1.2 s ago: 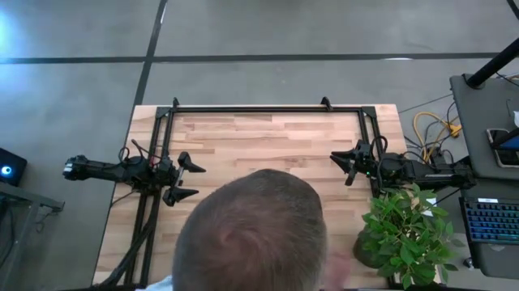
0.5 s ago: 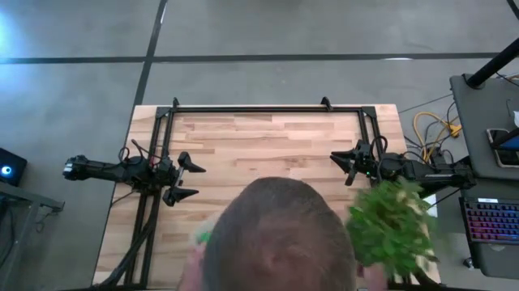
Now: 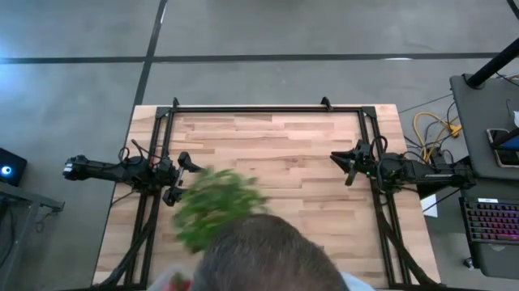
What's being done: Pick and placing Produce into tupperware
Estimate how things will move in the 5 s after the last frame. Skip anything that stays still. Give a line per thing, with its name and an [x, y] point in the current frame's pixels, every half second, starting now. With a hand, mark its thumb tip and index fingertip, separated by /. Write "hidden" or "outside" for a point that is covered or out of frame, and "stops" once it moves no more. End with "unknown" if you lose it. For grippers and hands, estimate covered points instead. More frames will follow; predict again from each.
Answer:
potted green plant: [219, 211] [152, 251] stops
clear plastic container: [175, 286] hidden hidden [249, 221] [261, 192] hidden hidden hidden hidden [322, 188] [322, 188]
brown kiwi: hidden hidden hidden [255, 186] [300, 128] [313, 120] [320, 121] [323, 122] [326, 124] stops
green toy corn: hidden hidden hidden [245, 211] [254, 177] hidden [253, 150] stops
red strawberry: [175, 284] hidden hidden hidden hidden hidden [240, 187] stops
red strawberry: [184, 285] hidden hidden hidden hidden hidden [235, 196] stops
hand on the left: outside outside outside [241, 225]/[229, 212] [245, 203]/[238, 198] [242, 233]/[232, 226] [249, 259]/[241, 254] outside outside outside outside

